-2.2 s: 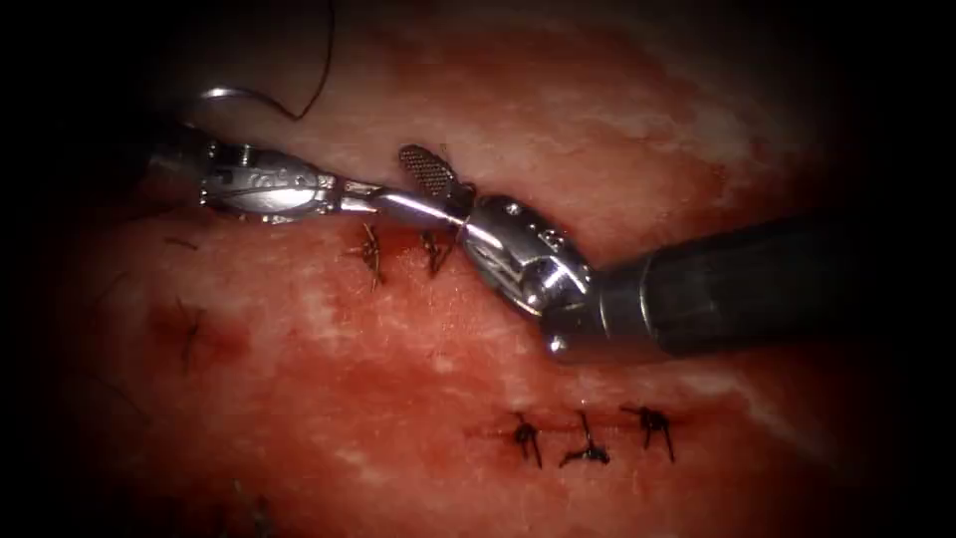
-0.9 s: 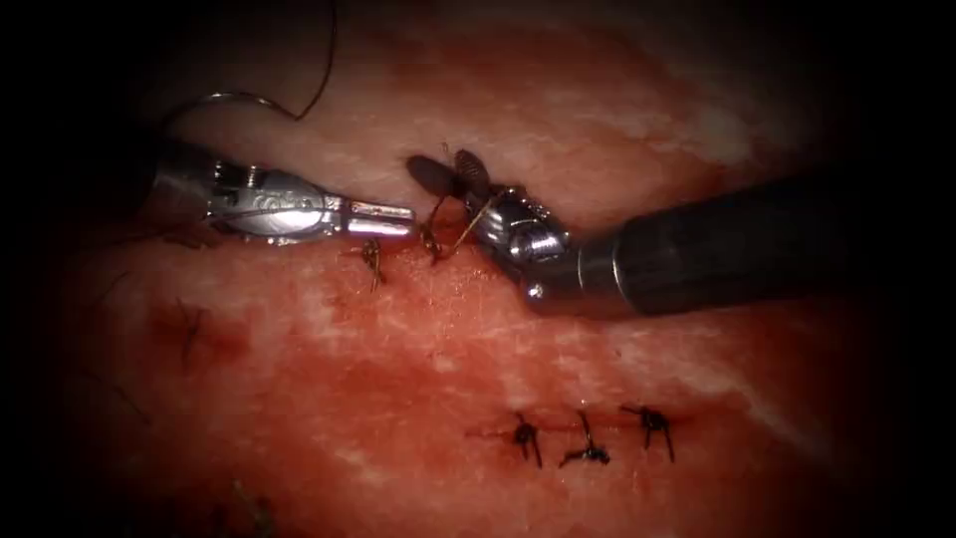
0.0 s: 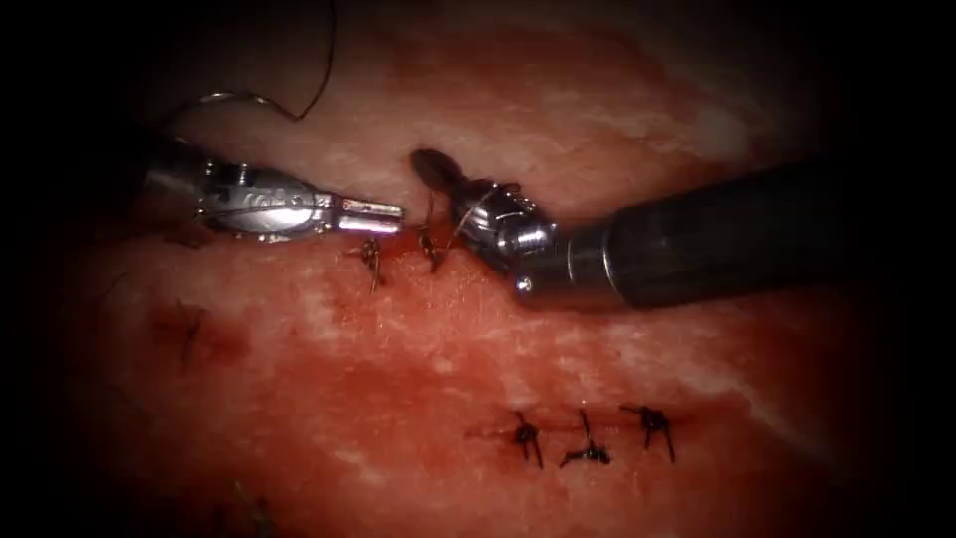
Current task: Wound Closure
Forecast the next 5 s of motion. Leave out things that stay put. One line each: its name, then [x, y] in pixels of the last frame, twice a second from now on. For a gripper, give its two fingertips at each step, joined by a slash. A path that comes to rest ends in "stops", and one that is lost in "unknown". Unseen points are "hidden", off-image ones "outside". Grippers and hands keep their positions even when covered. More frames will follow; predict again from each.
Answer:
curved suture needle: [221, 99] [221, 95] [220, 90] [218, 87] [218, 87] [218, 87] [218, 87] [218, 87] [203, 75] stops
dark suture thread: [336, 117] [348, 108] [376, 97] [396, 102] [401, 102] [403, 102] [405, 102] [411, 104] [418, 97] [391, 93] [391, 93]
left gripper: [403, 212]/[399, 229] [383, 156]/[382, 170] [400, 69]/[399, 81] [427, 19]/[426, 31] outside outside outside outside outside outside outside
right gripper: [420, 151]/[412, 157] [411, 177]/[403, 185] [426, 221]/[418, 232] [419, 253]/[413, 262] [422, 270]/[416, 279] [424, 283]/[418, 292] [427, 287]/[415, 302] [442, 297]/[398, 339] [487, 254]/[433, 300] [456, 173]/[408, 223] [420, 143]/[369, 187]

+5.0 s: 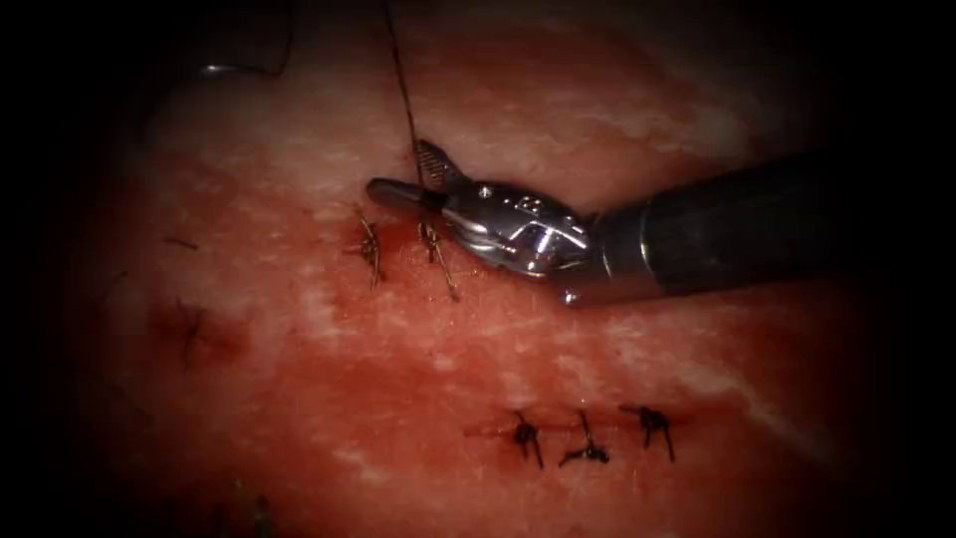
curved suture needle: [203, 78] [206, 81] [208, 85] [218, 97] [228, 149] [233, 181] stops
dark suture thread: [391, 93] [391, 93] [411, 67] [468, 63] [382, 221] [314, 329] stops
left gripper: outside outside outside [585, 35]/[584, 47] [593, 28]/[587, 85] [492, 77]/[494, 165] [467, 218]/[472, 290] [471, 277]/[477, 333] [477, 286]/[482, 323] [468, 294]/[468, 306] [446, 274]/[446, 286]
right gripper: [420, 143]/[369, 187] [387, 145]/[338, 190] [366, 173]/[360, 184] [645, 161]/[603, 204] [792, 168]/[750, 206] [781, 164]/[737, 203] [721, 160]/[674, 202] [671, 164]/[624, 210] [643, 175]/[599, 222] [581, 198]/[553, 256] [466, 226]/[465, 294]

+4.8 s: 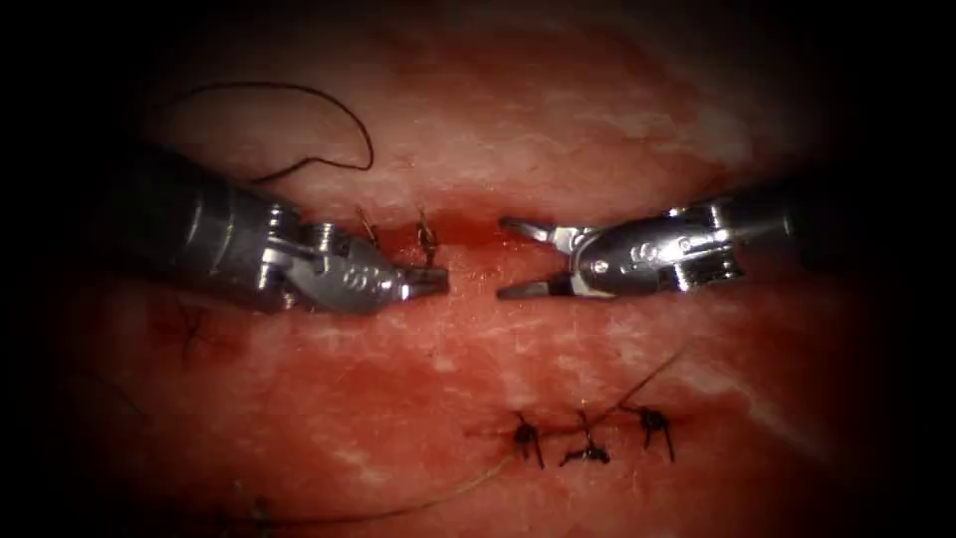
dark suture thread: [314, 329] [314, 329] [314, 329] [314, 329] [314, 329] [314, 329] [314, 329] [306, 306] [276, 317] [261, 306] [244, 303]
left gripper: [447, 275]/[447, 287] [446, 272]/[446, 285] [444, 272]/[444, 286] [441, 274]/[441, 288] [438, 276]/[438, 291] [387, 304]/[387, 318] [324, 339]/[324, 351] [267, 326]/[273, 403] [212, 253]/[227, 366] [200, 170]/[224, 287] [207, 164]/[220, 235]
right gripper: [502, 223]/[497, 294] [413, 230]/[417, 292] [373, 236]/[381, 294] [365, 241]/[373, 298] [357, 246]/[365, 303] [389, 232]/[390, 297] [430, 214]/[424, 290] [451, 197]/[436, 278] [459, 202]/[441, 281] stops

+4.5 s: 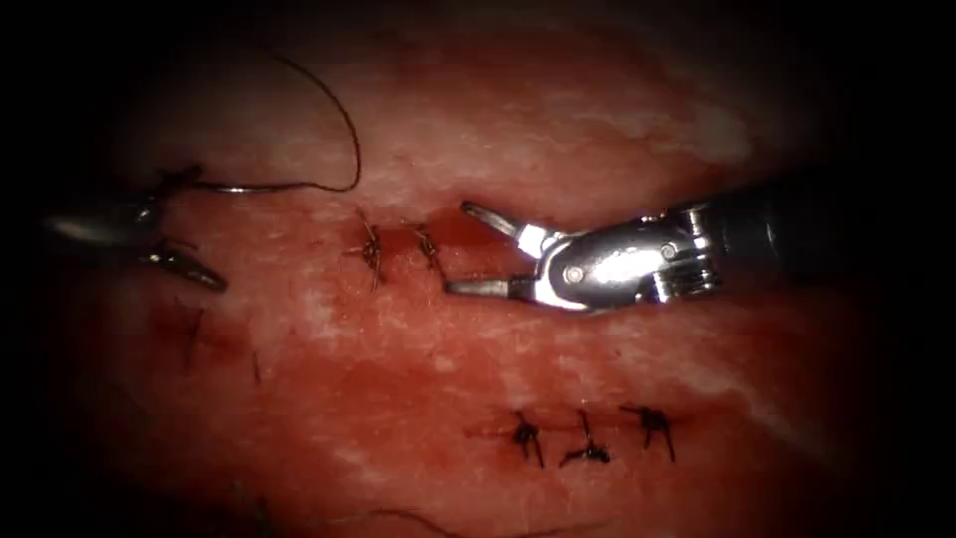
curved suture needle: [232, 185] [229, 168] [227, 150] [300, 170] [350, 184] [366, 195] [382, 209] [409, 223] [435, 238] [438, 258] [408, 268]
dark suture thread: [261, 306] [244, 303] [227, 300] [230, 257] [246, 247] [254, 249] [275, 266] [309, 292] [344, 318] [393, 331] [403, 329]
left gripper: [200, 170]/[224, 287] [207, 164]/[220, 235] [214, 157]/[216, 182] [288, 171]/[292, 196] [335, 181]/[341, 208] [350, 189]/[355, 215] [348, 193]/[354, 235] [344, 194]/[354, 263] [341, 194]/[354, 290] [374, 210]/[375, 320] [399, 217]/[398, 328]
right gripper: [463, 206]/[447, 287] [459, 208]/[441, 288] [455, 209]/[434, 290] [458, 196]/[419, 253] [438, 171]/[388, 206] [413, 154]/[381, 172] [415, 162]/[399, 176] [435, 183]/[422, 201] [455, 204]/[445, 225] [462, 249]/[458, 264] [442, 305]/[428, 276]

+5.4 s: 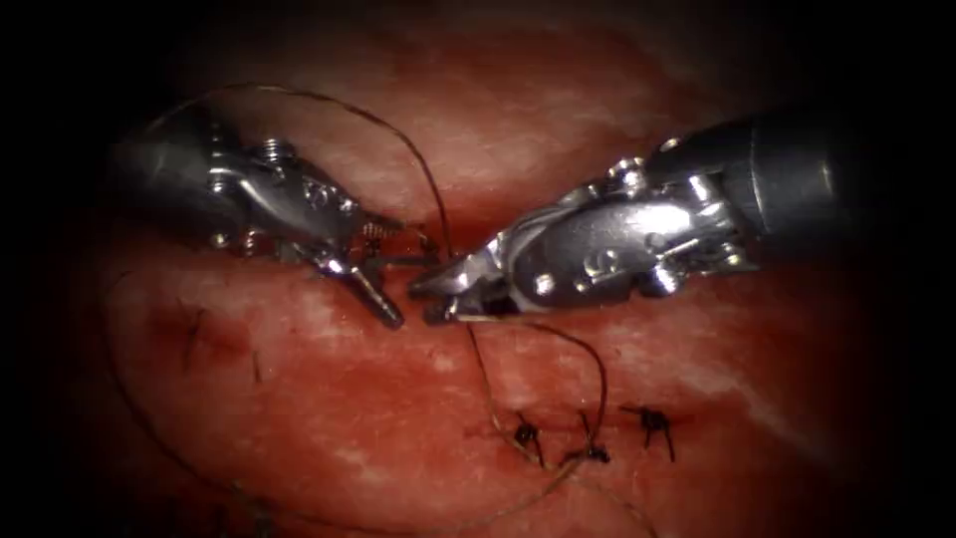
curved suture needle: [399, 269] [386, 279] [385, 283] [385, 270] [400, 288] [443, 254] [470, 223] stops
dark suture thread: [373, 344] [367, 362] [366, 363] [372, 359] [379, 353] [412, 313] [438, 281] [441, 281] stops
left gripper: [400, 229]/[400, 323] [392, 247]/[385, 324] [387, 287]/[385, 310] [394, 289]/[390, 299] [414, 310]/[409, 321] [461, 275]/[457, 286] [494, 239]/[491, 248] [497, 232]/[496, 242] stops
right gripper: [426, 315]/[409, 291] [418, 328]/[402, 305] [416, 326]/[398, 302] [459, 343]/[424, 267] [576, 272]/[569, 172] [571, 197]/[557, 196] [537, 151]/[510, 223] [518, 139]/[491, 201] [492, 132]/[464, 194] [469, 127]/[439, 192] [465, 129]/[444, 179]

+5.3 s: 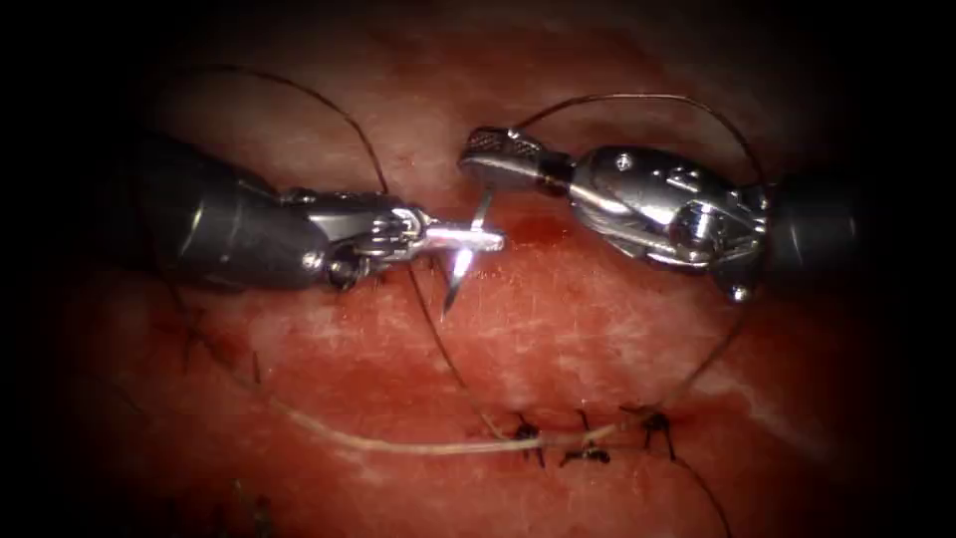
curved suture needle: [478, 223] [503, 205] [527, 188] [488, 171] [477, 172] [476, 186] [474, 224] [472, 273] [478, 290] [469, 303] [482, 285]
dark suture thread: [448, 284] [448, 299] [448, 314] [434, 307] [426, 309] [416, 311] [400, 324] [381, 347] [376, 359] [373, 365] [381, 351]
left gripper: [505, 238]/[503, 247] [494, 244]/[503, 280] [482, 251]/[502, 314] [484, 299]/[498, 353] [480, 302]/[495, 354] [480, 296]/[495, 349] [474, 291]/[490, 344] [466, 291]/[482, 342] [457, 293]/[472, 345] stops
right gripper: [469, 138]/[462, 163] [487, 147]/[485, 147] [505, 157]/[508, 131] [464, 150]/[466, 125] [450, 153]/[452, 130] [449, 169]/[449, 147] [445, 207]/[446, 187] [441, 256]/[442, 241] [454, 271]/[456, 259] [445, 288]/[447, 275] [460, 291]/[463, 262]

